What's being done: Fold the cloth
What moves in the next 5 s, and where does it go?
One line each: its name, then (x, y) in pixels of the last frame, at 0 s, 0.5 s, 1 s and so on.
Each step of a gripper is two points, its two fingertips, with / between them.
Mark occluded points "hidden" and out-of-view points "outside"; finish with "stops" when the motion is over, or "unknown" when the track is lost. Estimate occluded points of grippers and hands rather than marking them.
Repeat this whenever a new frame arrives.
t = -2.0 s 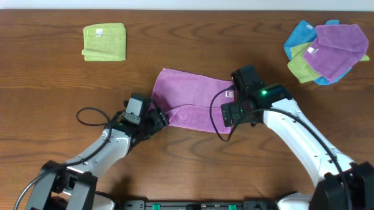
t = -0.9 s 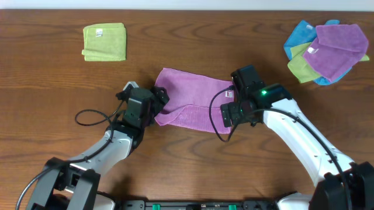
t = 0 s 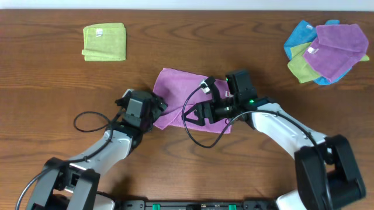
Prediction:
robot's left gripper: (148, 116)/(162, 98) (121, 111)/(133, 92) (113, 114)/(125, 97) (113, 113)/(125, 96) (113, 114)/(126, 97) (114, 119)/(128, 103) (116, 123)/(130, 107) (133, 128)/(146, 112) (162, 119)/(174, 107) (166, 124)/(179, 110) (164, 123)/(180, 110)
robot's right gripper: (182, 118)/(194, 114) (170, 130)/(181, 125) (167, 125)/(179, 120) (157, 119)/(174, 115) (154, 104)/(170, 102) (157, 85)/(171, 88) (171, 74)/(189, 80) (173, 92)/(193, 99) (190, 83)/(212, 88) (194, 101)/(217, 106) (202, 104)/(221, 107)

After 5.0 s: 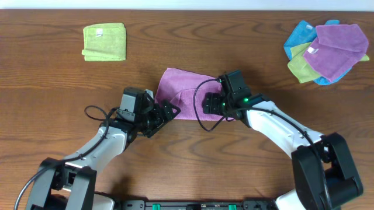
robot's left gripper: (164, 123)/(180, 110) (162, 117)/(179, 104) (164, 117)/(181, 104) (157, 102)/(170, 85) (153, 98)/(161, 78) (150, 86)/(150, 64) (141, 62)/(128, 43) (157, 91)/(157, 68) (151, 117)/(166, 102) (149, 108)/(160, 90) (155, 108)/(161, 90)
robot's right gripper: (202, 104)/(221, 107) (210, 112)/(224, 113) (210, 111)/(224, 111) (210, 111)/(223, 111) (199, 119)/(212, 117) (201, 121)/(214, 119) stops

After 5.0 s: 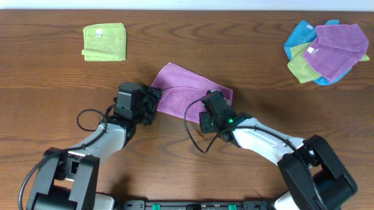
purple cloth: (192, 95) (194, 93) (194, 93) (196, 93) (201, 95) (204, 98) stops
robot's left gripper: (155, 108)/(161, 90) (158, 98)/(162, 83) (162, 85)/(162, 85) (168, 74)/(168, 74) (174, 73)/(174, 73) (174, 78)/(174, 78) (175, 79)/(175, 78) (175, 79)/(175, 78) (175, 79)/(175, 78) (175, 79)/(175, 78) (179, 73)/(179, 73)
robot's right gripper: (202, 121)/(214, 120) (201, 121)/(214, 120) (202, 121)/(214, 120) (199, 122)/(215, 120) (197, 129)/(222, 127) (197, 124)/(222, 120) (220, 116)/(244, 112) (220, 114)/(238, 110) (220, 105)/(233, 100) (223, 107)/(232, 103) (228, 101)/(229, 100)

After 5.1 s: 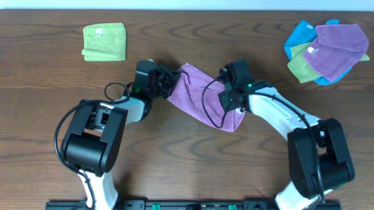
robot's left gripper: (179, 73)/(179, 73) (184, 71)/(184, 70) (187, 69)/(187, 68) (185, 70)/(185, 70) (187, 75)/(188, 74) (183, 84)/(193, 65) (182, 75)/(191, 56) (189, 83)/(200, 66) (175, 87)/(196, 77) (174, 85)/(198, 91) (171, 95)/(193, 102)
robot's right gripper: (229, 99)/(229, 99) (236, 104)/(236, 104) (241, 104)/(241, 104) (245, 99)/(245, 99) (248, 99)/(248, 99) (237, 101)/(264, 95) (240, 108)/(268, 106) (232, 106)/(254, 115) (225, 114)/(235, 123) (231, 109)/(241, 116) (232, 109)/(241, 115)

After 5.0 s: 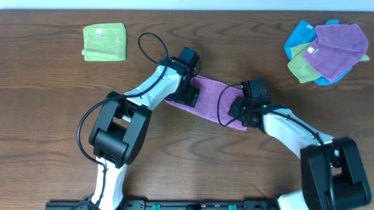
purple cloth: (209, 100) (205, 99) (205, 101) (206, 101) (206, 101) (206, 101) (206, 100) (205, 99) (203, 98) (199, 98) (195, 97)
robot's left gripper: (170, 96)/(192, 103) (166, 107)/(186, 112) (166, 109)/(190, 114) (171, 96)/(196, 99) (180, 97)/(204, 102) (176, 105)/(200, 109) (176, 105)/(200, 109) (176, 105)/(200, 110) (176, 106)/(200, 110) (158, 93)/(184, 94) (142, 89)/(168, 87)
robot's right gripper: (232, 108)/(241, 114) (229, 98)/(239, 101) (219, 101)/(243, 102) (231, 100)/(256, 103) (231, 103)/(255, 107) (234, 102)/(249, 104) (238, 103)/(238, 103) (238, 91)/(238, 91) (227, 91)/(227, 91) (224, 92)/(224, 92) (212, 85)/(212, 85)

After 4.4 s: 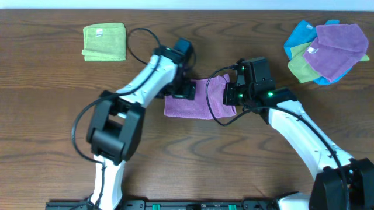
purple cloth: (200, 98) (196, 97) (191, 96) (188, 96) (185, 96) stops
robot's left gripper: (164, 97)/(189, 99) (142, 88)/(169, 87) (141, 92)/(168, 91) (126, 90)/(152, 86) (119, 90)/(144, 82) (119, 89)/(144, 82) (120, 89)/(145, 82) (121, 89)/(145, 82) (148, 95)/(171, 87) (170, 101)/(194, 98) (182, 112)/(207, 113)
robot's right gripper: (225, 92)/(225, 92) (215, 86)/(215, 86) (203, 85)/(203, 85) (189, 84)/(189, 84) (183, 87)/(183, 87) (178, 93)/(178, 93) (177, 93)/(177, 93) (165, 89)/(189, 96) (184, 100)/(210, 103) (220, 93)/(247, 98) (241, 88)/(268, 95)

